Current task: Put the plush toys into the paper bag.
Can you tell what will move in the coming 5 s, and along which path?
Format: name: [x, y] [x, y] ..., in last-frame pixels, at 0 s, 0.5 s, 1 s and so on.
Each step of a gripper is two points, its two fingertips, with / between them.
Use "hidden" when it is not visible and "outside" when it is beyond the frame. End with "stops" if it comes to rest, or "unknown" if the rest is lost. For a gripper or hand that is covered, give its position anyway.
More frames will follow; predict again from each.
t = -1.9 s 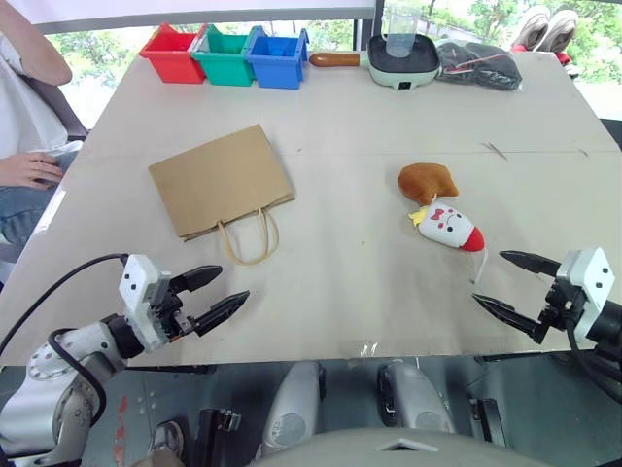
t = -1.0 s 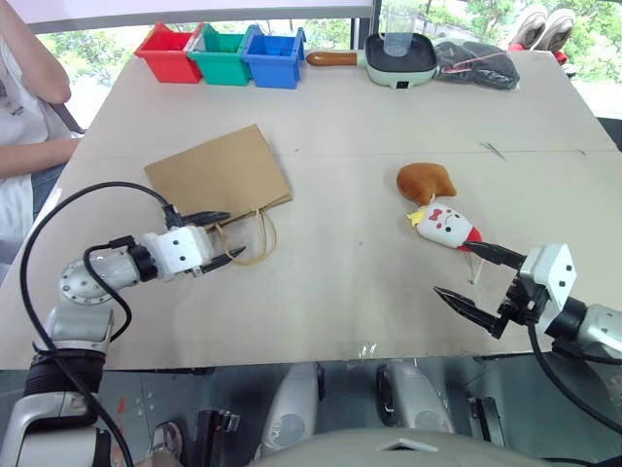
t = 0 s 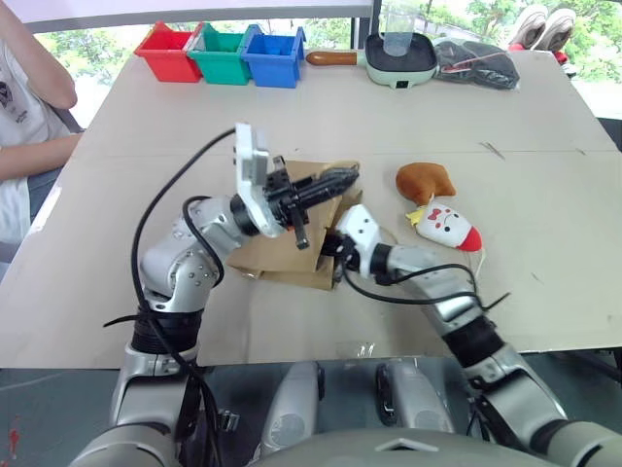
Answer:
brown paper bag: [294, 224] [307, 183] [310, 180] [313, 182] [314, 181] [312, 183] [304, 184] [296, 186] [292, 187] [289, 185] [277, 194]
white and red plush toy: [444, 226] [442, 225] [444, 226] [442, 225] [440, 213] [408, 188] [365, 188] [322, 194] [307, 195] [303, 193] hidden
brown plush drumstick: [424, 182] [422, 181] [423, 182] [422, 181] [419, 178] [415, 177] [418, 178] [423, 180] [413, 177] [400, 170] [349, 184]
left gripper: [357, 170]/[359, 174] [312, 91]/[314, 95] [305, 75]/[308, 78] [324, 101]/[327, 104] [342, 109]/[344, 112] [343, 102]/[346, 105] [332, 104]/[335, 107] [320, 109]/[322, 112] [311, 108]/[314, 111] [305, 103]/[308, 106] [308, 107]/[311, 110]
right gripper: [298, 236]/[296, 242] [288, 202]/[285, 212] [334, 199]/[325, 214] [434, 185]/[399, 211] [455, 205]/[435, 222] [430, 188]/[417, 203] [396, 173]/[387, 198] [361, 162]/[358, 199] [390, 159]/[382, 190] [411, 165]/[404, 180] [358, 175]/[352, 189]

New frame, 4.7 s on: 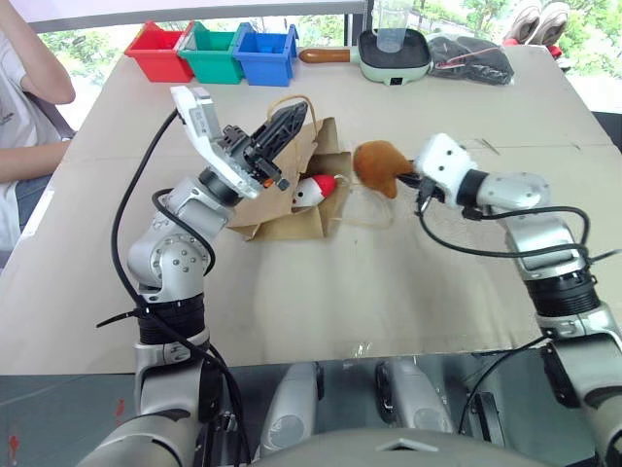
brown paper bag: [289, 185] [269, 200] [256, 212] [274, 209] [291, 207] [304, 202] [321, 192] [337, 181] [338, 178] [336, 175] [332, 173]
white and red plush toy: [302, 194] hidden hidden hidden hidden hidden hidden [342, 191] hidden hidden hidden
brown plush drumstick: [382, 167] [327, 195] [287, 217] [302, 209] [317, 202] [325, 193] [335, 179] [344, 164] [342, 161] [335, 158] [331, 154]
left gripper: [304, 101]/[307, 104] [311, 111]/[314, 114] [315, 118]/[318, 121] [306, 112]/[309, 116] [297, 107]/[300, 111] [292, 104]/[296, 108] [290, 103]/[294, 106] [288, 101]/[292, 103] [284, 140]/[310, 154] [298, 183]/[336, 207] [299, 184]/[327, 201]
right gripper: [401, 163]/[395, 176] [328, 182]/[324, 197] [276, 196]/[274, 212] [308, 191]/[306, 201] [339, 186]/[338, 191] [357, 170]/[353, 174] [372, 149]/[360, 155] [388, 127]/[366, 137] [373, 161]/[358, 174] [337, 198]/[333, 207] [321, 202]/[318, 210]

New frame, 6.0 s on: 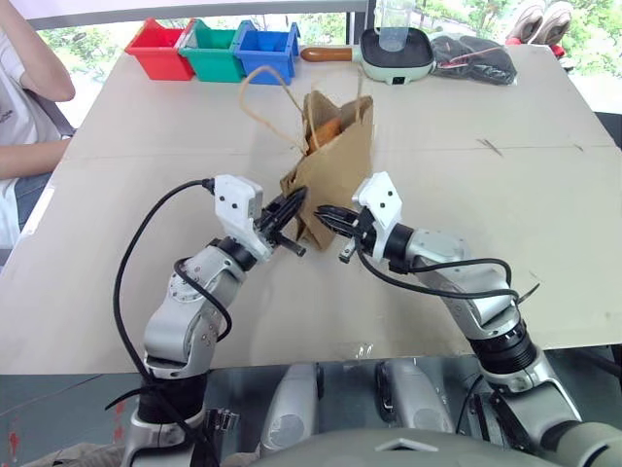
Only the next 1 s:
brown paper bag: [329, 169] [339, 171] [349, 174]
brown plush drumstick: [328, 146] [344, 152] [362, 161]
left gripper: [302, 188]/[307, 189] [301, 176]/[311, 192] [297, 164]/[315, 200]
right gripper: [318, 207]/[314, 214] [375, 207]/[357, 231] [438, 212]/[409, 252]

